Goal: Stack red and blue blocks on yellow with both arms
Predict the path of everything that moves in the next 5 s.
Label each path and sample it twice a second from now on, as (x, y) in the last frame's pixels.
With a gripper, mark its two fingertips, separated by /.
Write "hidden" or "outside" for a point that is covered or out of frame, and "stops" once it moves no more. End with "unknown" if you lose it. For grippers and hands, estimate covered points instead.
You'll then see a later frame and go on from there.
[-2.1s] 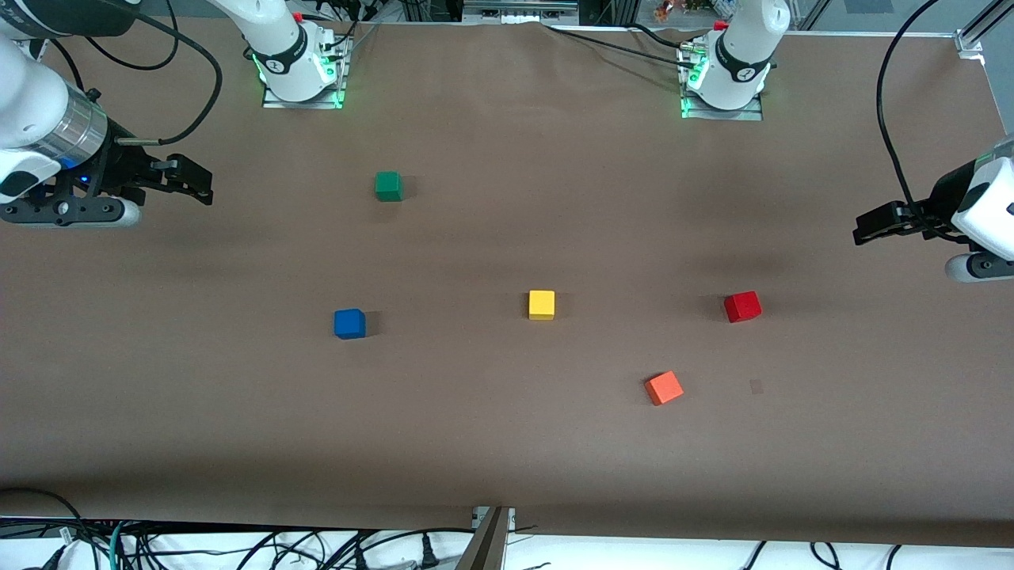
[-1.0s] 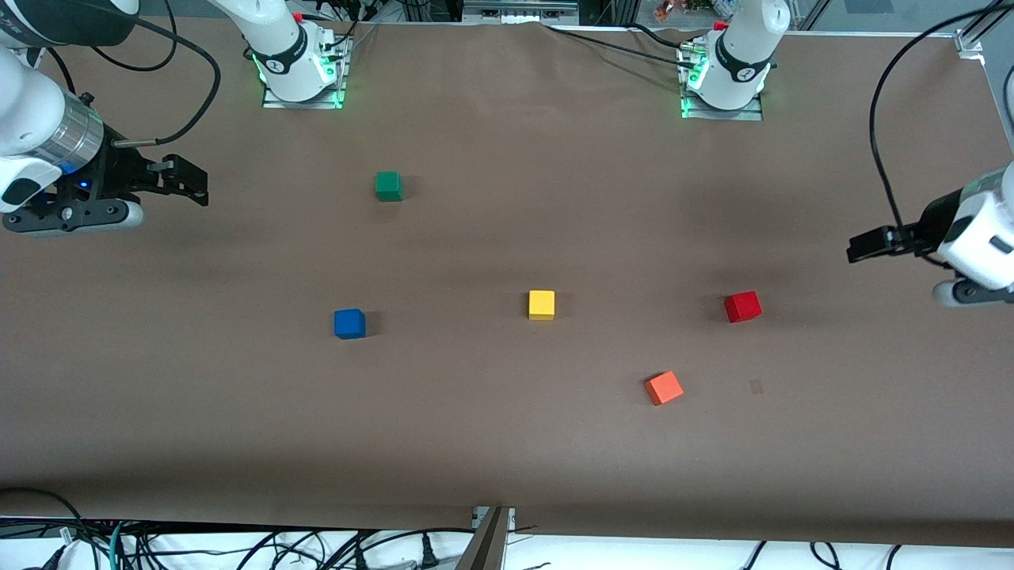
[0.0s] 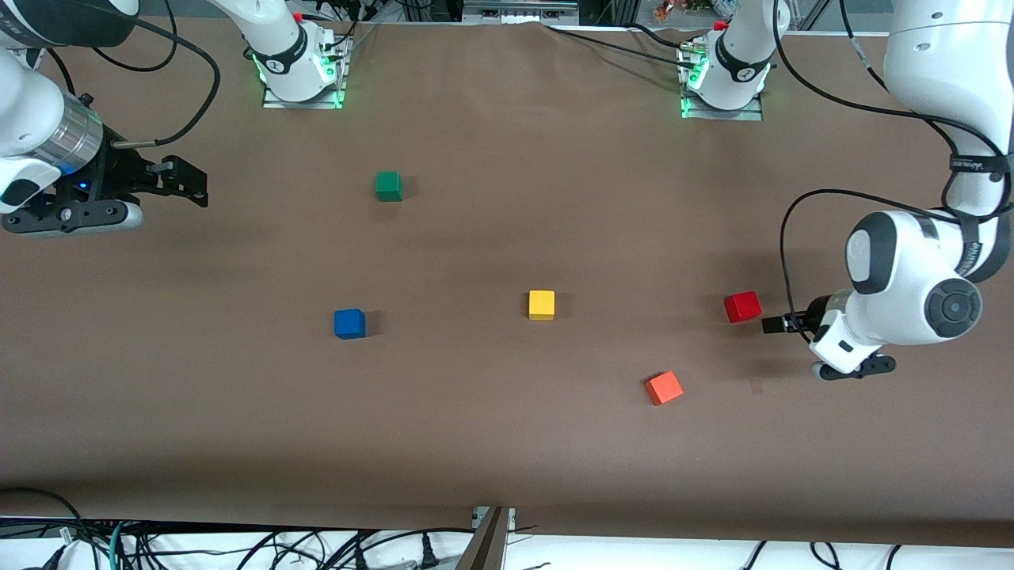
red block: (743, 307) (743, 307) (739, 309) (715, 315) (688, 322) (599, 315) hidden hidden (543, 298) stops
robot's left gripper: (766, 326)/(810, 320) (740, 319)/(779, 311) (724, 312)/(759, 304) (724, 311)/(747, 306) (687, 321)/(713, 316) (586, 309)/(613, 308) (549, 297)/(575, 298) (524, 292)/(550, 294) stops

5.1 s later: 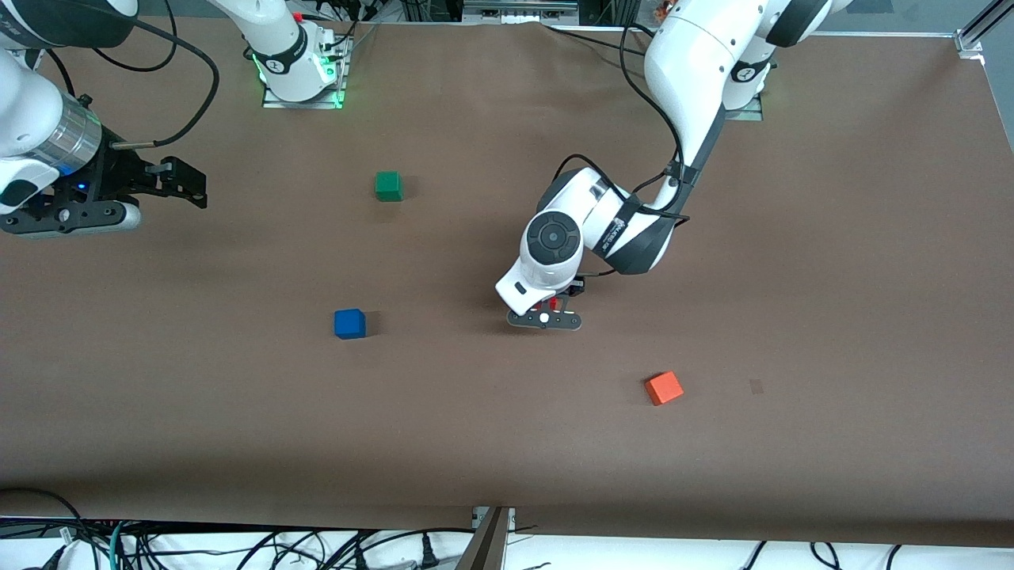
robot's left gripper: (530, 291)/(555, 293) (532, 294)/(558, 296) (532, 298)/(558, 300) (532, 296)/(558, 297) (532, 295)/(557, 296) (527, 291)/(553, 292) (528, 292)/(553, 293) (524, 294)/(561, 296) (536, 304)/(582, 303) (651, 355)/(705, 345) (829, 362)/(887, 351)
robot's right gripper: (140, 208)/(202, 203) (142, 209)/(204, 203) (144, 209)/(206, 203) (144, 209)/(206, 203) (144, 209)/(206, 203) (144, 209)/(206, 203) (144, 209)/(206, 203) (144, 209)/(206, 203) (144, 209)/(206, 203) (145, 209)/(207, 202) (166, 241)/(224, 234)

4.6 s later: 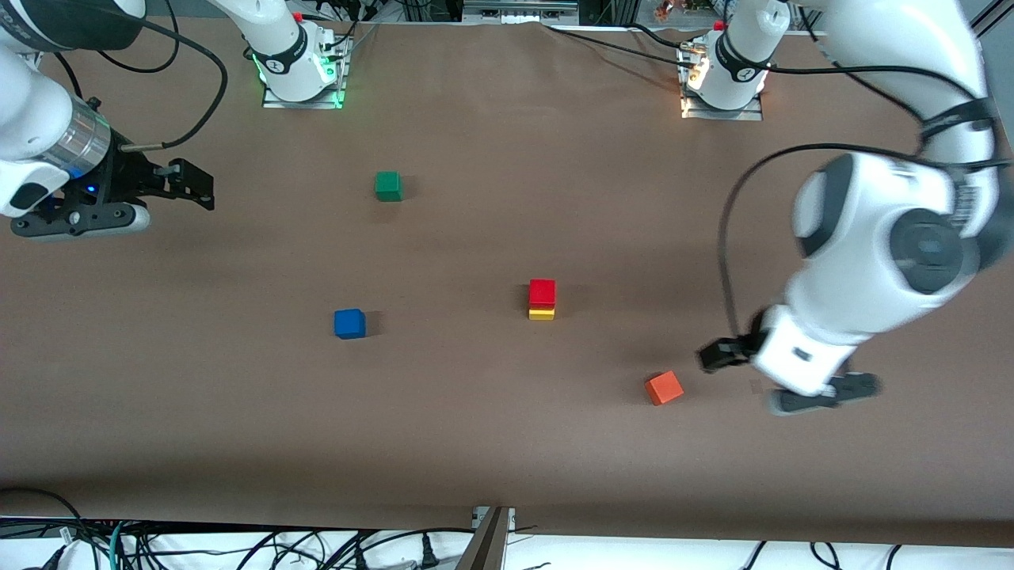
blue block: (350, 323) (350, 323) (350, 323) (350, 323) (350, 323) (347, 323) (354, 322) (419, 301) (492, 278) (526, 275) (538, 276)
robot's left gripper: (700, 365)/(755, 355) (870, 344)/(930, 334) (884, 261)/(945, 252) (865, 245)/(925, 236) (866, 248)/(925, 238) stops
robot's right gripper: (148, 211)/(209, 205) (175, 257)/(232, 251) (232, 294)/(283, 287) (296, 323)/(340, 319) (318, 326)/(358, 324) (330, 326)/(356, 326) (337, 327)/(361, 326) (388, 291)/(416, 291) (479, 271)/(506, 272) (513, 278)/(540, 279) (525, 278)/(552, 278)

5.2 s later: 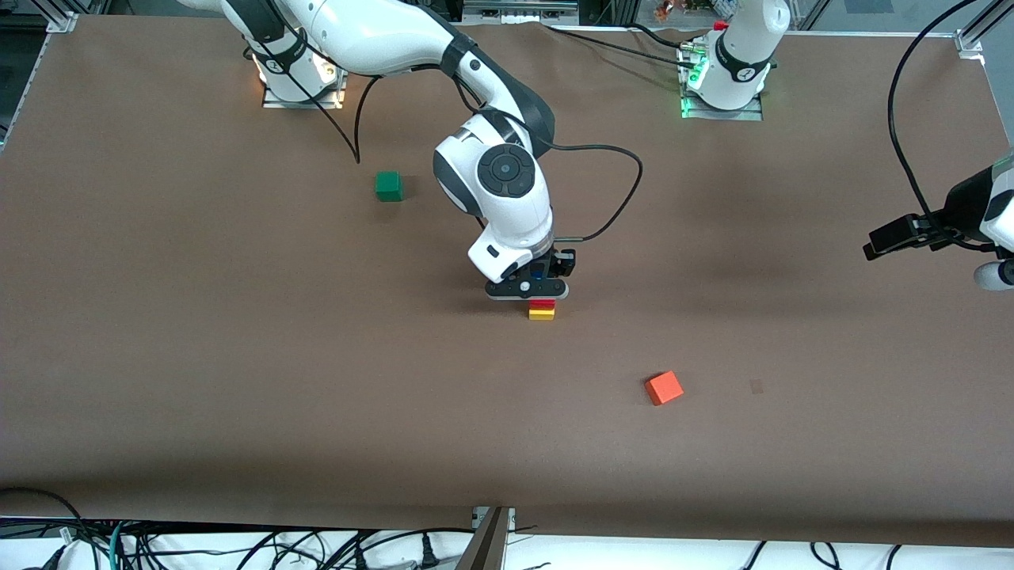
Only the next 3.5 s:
robot's right gripper: (526, 279)/(553, 278) (529, 279)/(555, 278) (528, 281)/(555, 281) (517, 283)/(563, 282) (482, 299)/(531, 302) (372, 281)/(425, 288) (249, 214)/(303, 214) (166, 184)/(225, 179)

